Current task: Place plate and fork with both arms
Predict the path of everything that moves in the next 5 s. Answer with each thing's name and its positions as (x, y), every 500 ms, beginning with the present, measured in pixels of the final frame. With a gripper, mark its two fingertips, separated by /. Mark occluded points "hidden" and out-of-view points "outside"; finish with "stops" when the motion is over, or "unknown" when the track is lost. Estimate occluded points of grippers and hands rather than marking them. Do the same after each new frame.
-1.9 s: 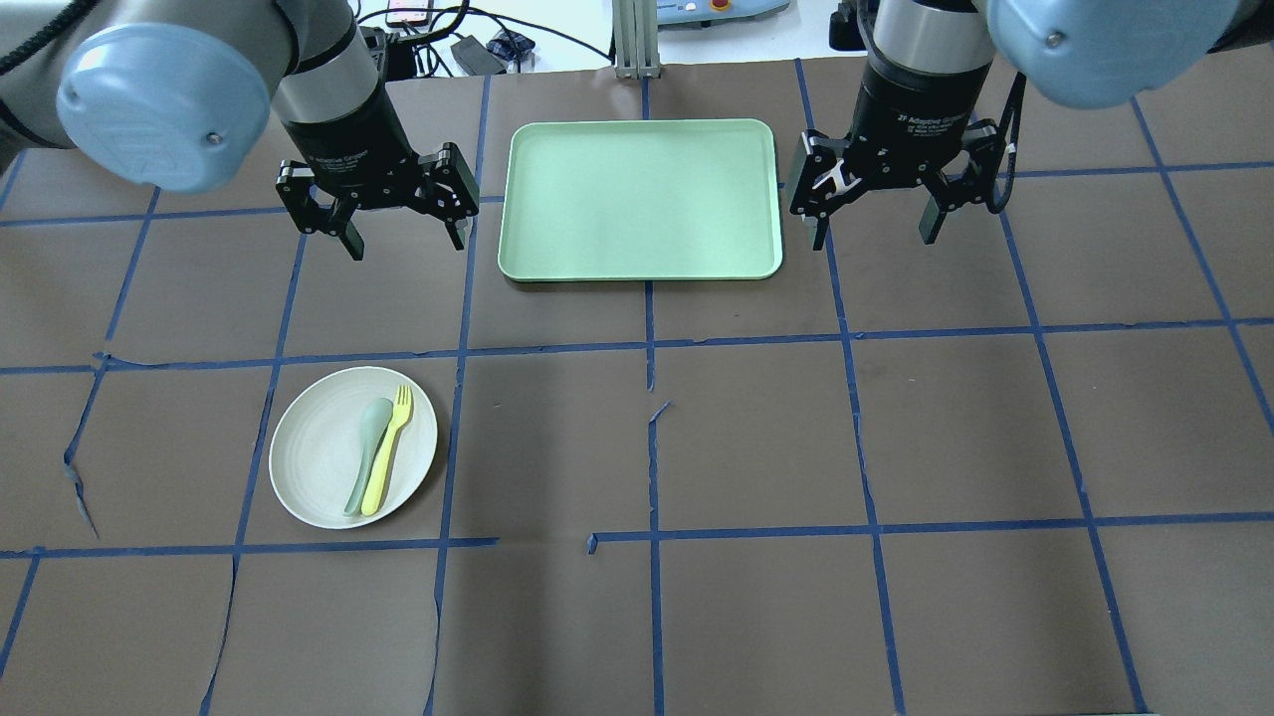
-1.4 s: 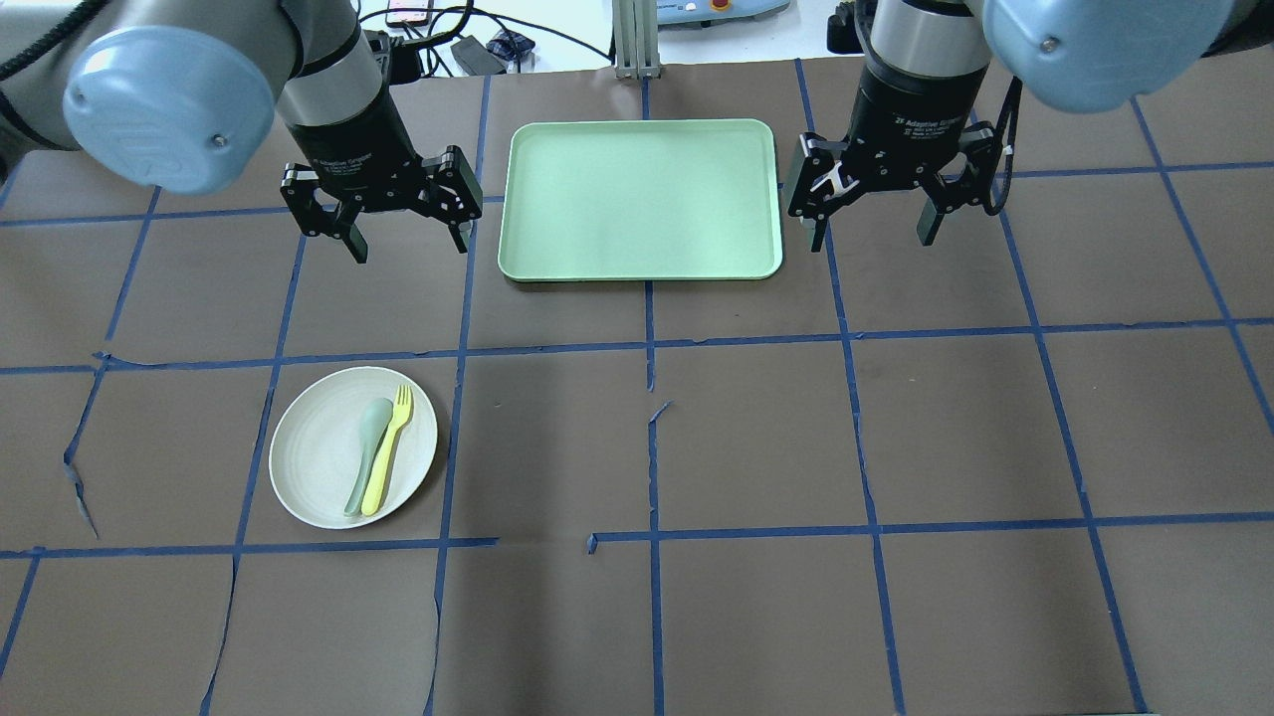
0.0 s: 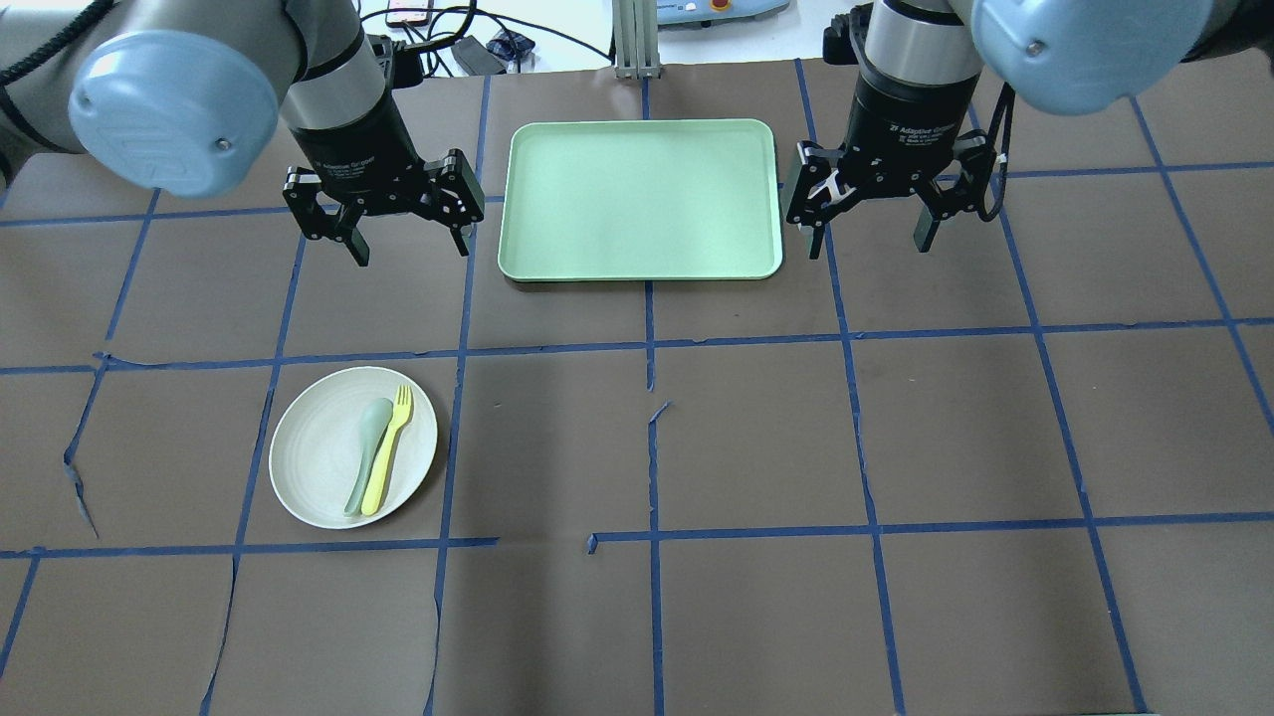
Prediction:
white round plate: (352, 447) (352, 447) (352, 447) (352, 447) (352, 447) (352, 447) (352, 447) (352, 447) (352, 446) (346, 432) (344, 392)
yellow plastic fork: (388, 450) (388, 450) (388, 450) (388, 450) (388, 450) (388, 450) (388, 450) (388, 450) (388, 448) (382, 435) (380, 398)
pale green spoon: (368, 453) (368, 453) (368, 453) (368, 453) (368, 453) (368, 453) (368, 453) (368, 453) (368, 452) (362, 438) (362, 398)
robot's left gripper: (372, 262)/(463, 252) (373, 266)/(463, 257) (347, 269)/(437, 262) (302, 281)/(390, 274) (292, 303)/(376, 297) (236, 331)/(315, 329) (199, 388)/(268, 387) (234, 446)/(296, 440) (263, 464)/(309, 459) (284, 451)/(291, 450) (272, 393)/(276, 393)
robot's right gripper: (816, 252)/(915, 247) (817, 255)/(916, 250) (815, 274)/(911, 268) (817, 280)/(913, 274) (817, 280)/(913, 274) (816, 286)/(911, 280) (814, 298)/(909, 292) stops

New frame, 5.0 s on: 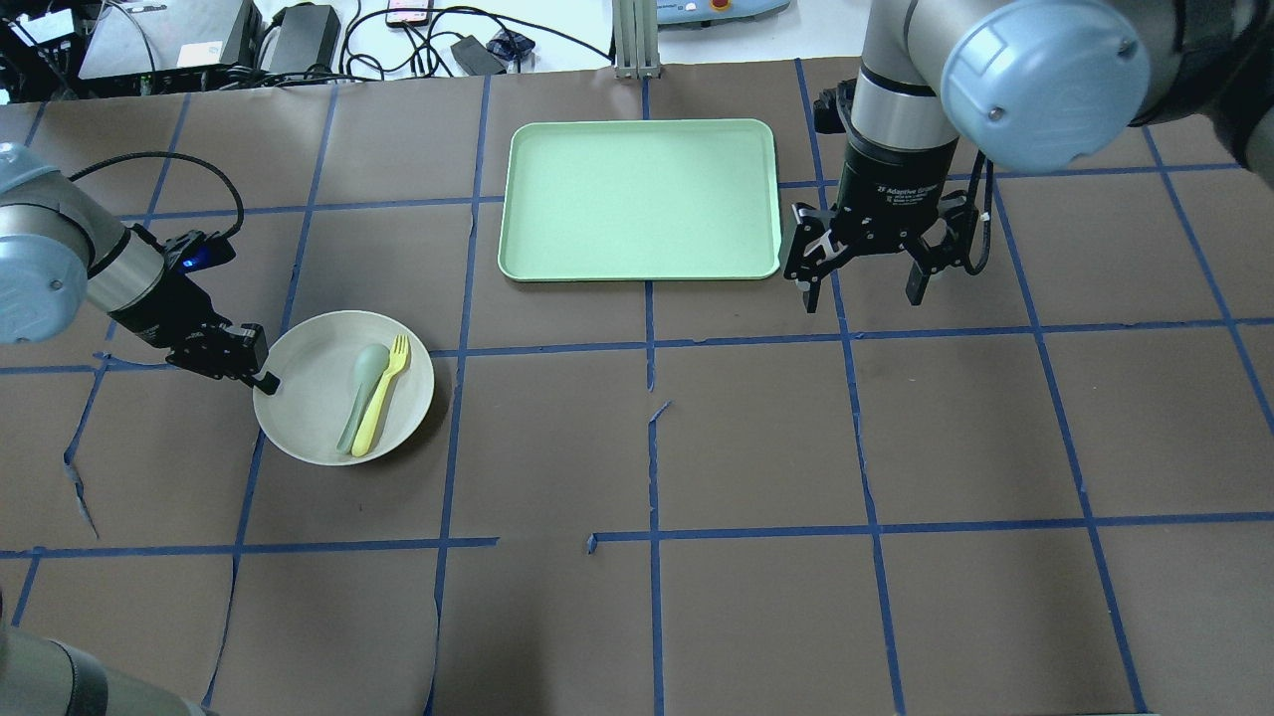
white round plate: (344, 388) (353, 322) (435, 250) (536, 197) (597, 187) (624, 198) stops
yellow plastic fork: (380, 394) (390, 327) (470, 252) (565, 199) (625, 190) (650, 200) stops
pale green spoon: (362, 394) (371, 330) (450, 259) (546, 207) (606, 197) (631, 206) stops
robot's left gripper: (273, 390)/(276, 390) (268, 346)/(271, 345) (367, 269)/(370, 268) (476, 208)/(479, 206) (536, 209)/(539, 207) (563, 217)/(567, 215) (533, 205)/(578, 181) (382, 207)/(442, 187) (287, 240)/(353, 239) (288, 255)/(354, 255) (297, 266)/(363, 266)
robot's right gripper: (814, 306)/(908, 300) (814, 304)/(908, 298) (814, 301)/(909, 294) (812, 304)/(907, 298) (803, 309)/(898, 302) (802, 309)/(897, 301) (788, 269)/(878, 262) (751, 180)/(829, 175) (697, 159)/(750, 162) (658, 161)/(704, 164) (643, 180)/(684, 183)

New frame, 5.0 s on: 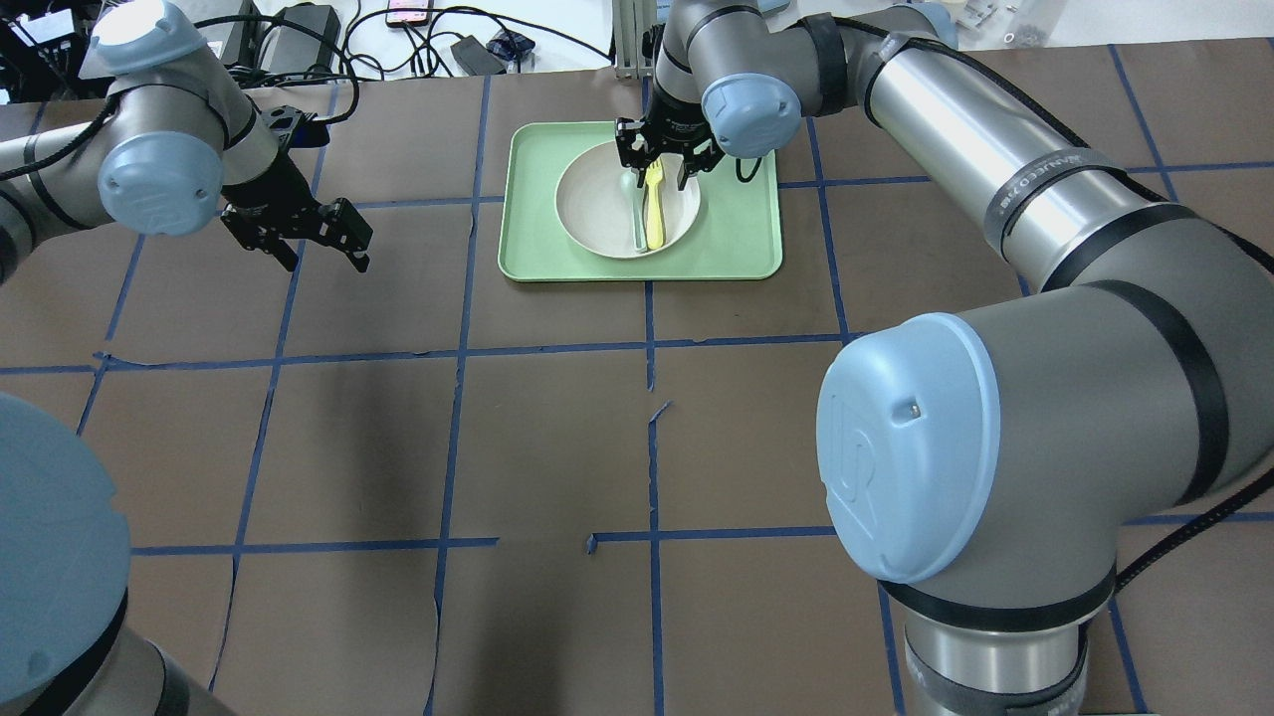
robot's left gripper: (298, 267)/(364, 267) (307, 280)/(373, 281) (329, 282)/(395, 282) stops
robot's right gripper: (643, 181)/(683, 184) (649, 199)/(676, 200) (647, 214)/(677, 215) (654, 226)/(674, 226) (657, 236)/(673, 236) (651, 233)/(674, 233) (649, 234)/(674, 233) (648, 233)/(675, 232) (643, 234)/(673, 233) (648, 233)/(668, 233) (655, 228)/(662, 228)

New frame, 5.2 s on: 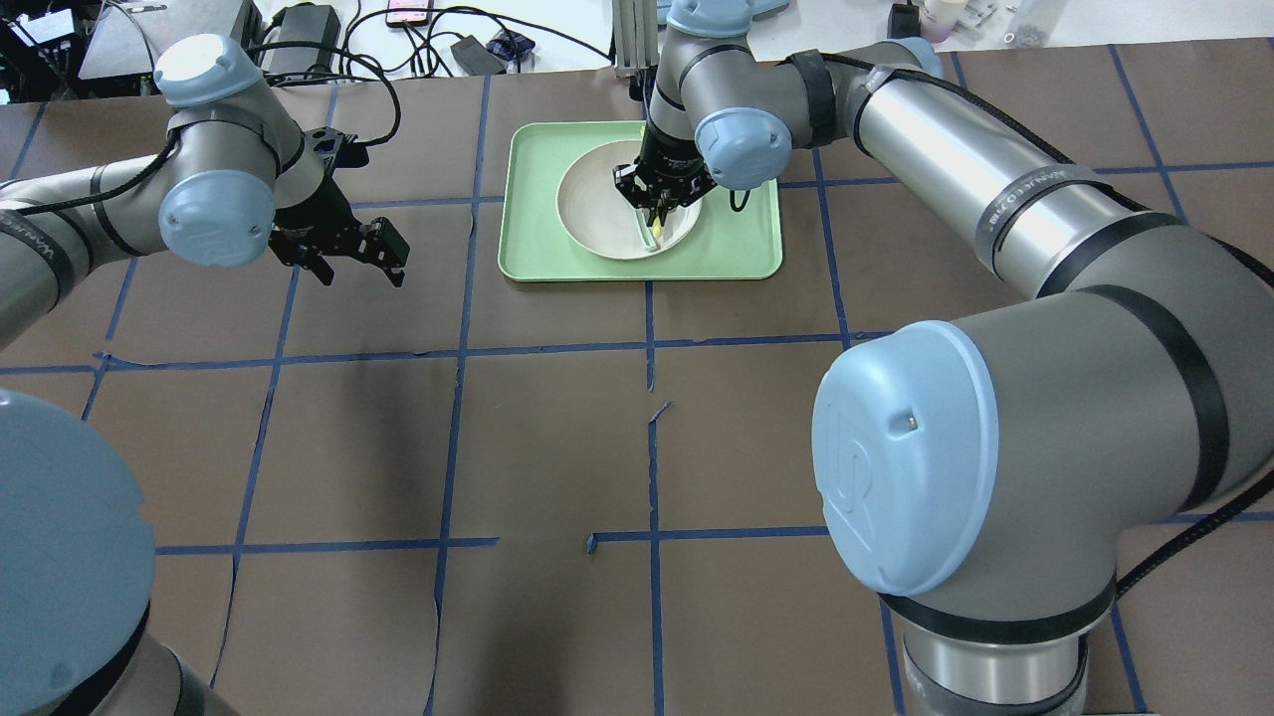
yellow plastic fork: (655, 189) (694, 146) (720, 135) (723, 167) (724, 171) (727, 172) (736, 176) stops
robot's left gripper: (334, 281)/(399, 282) (333, 282)/(398, 282) (333, 282)/(397, 283) (332, 284)/(397, 284) (334, 282)/(398, 283) (336, 284)/(400, 284) (324, 281)/(389, 283) (284, 267)/(357, 272) (262, 280)/(345, 276) (274, 287)/(366, 272) (333, 272)/(424, 261)
robot's right gripper: (654, 220)/(660, 220) (665, 170)/(672, 171) (729, 174)/(736, 175) (717, 208)/(724, 210) (725, 206)/(731, 207) (725, 201)/(731, 202) (713, 193)/(759, 198) (753, 197)/(819, 198) (797, 201)/(878, 195) (818, 203)/(909, 195) (842, 236)/(936, 223)

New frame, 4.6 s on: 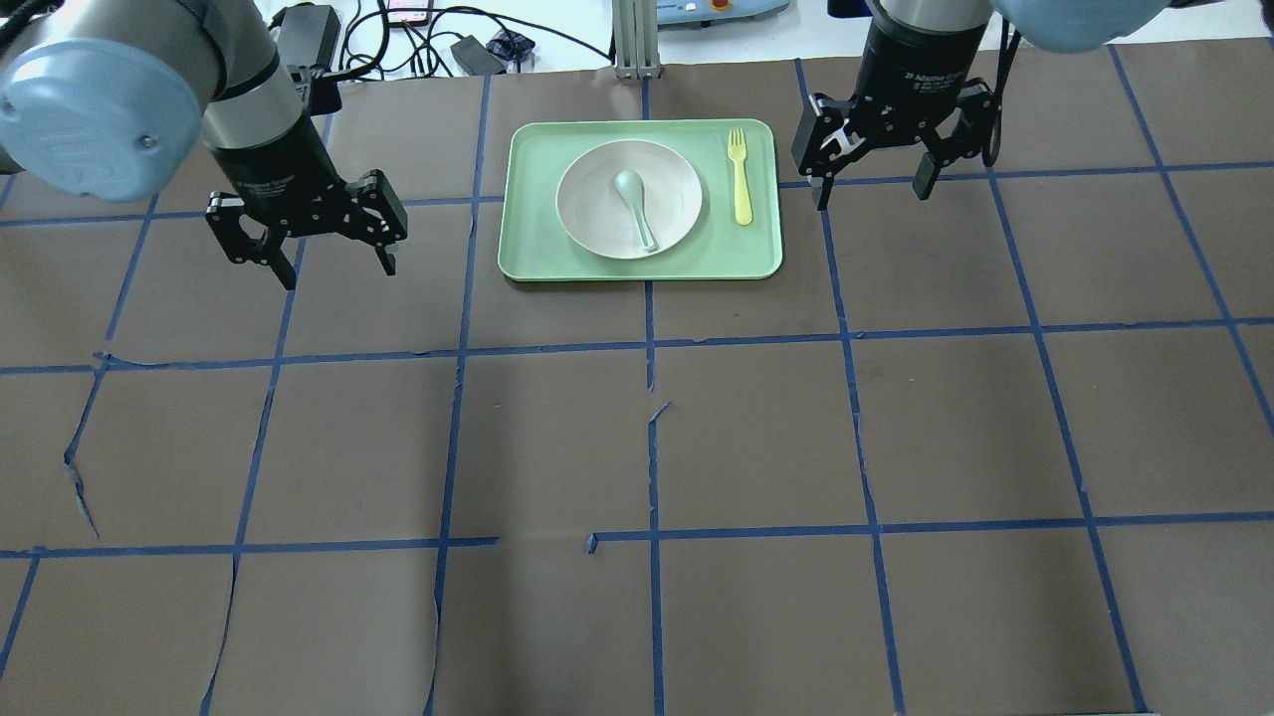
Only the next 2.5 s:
robot's left gripper: (298, 285)/(389, 271) (336, 268)/(427, 257) (335, 261)/(428, 251) stops
robot's right gripper: (824, 206)/(917, 197) (844, 240)/(938, 228) stops

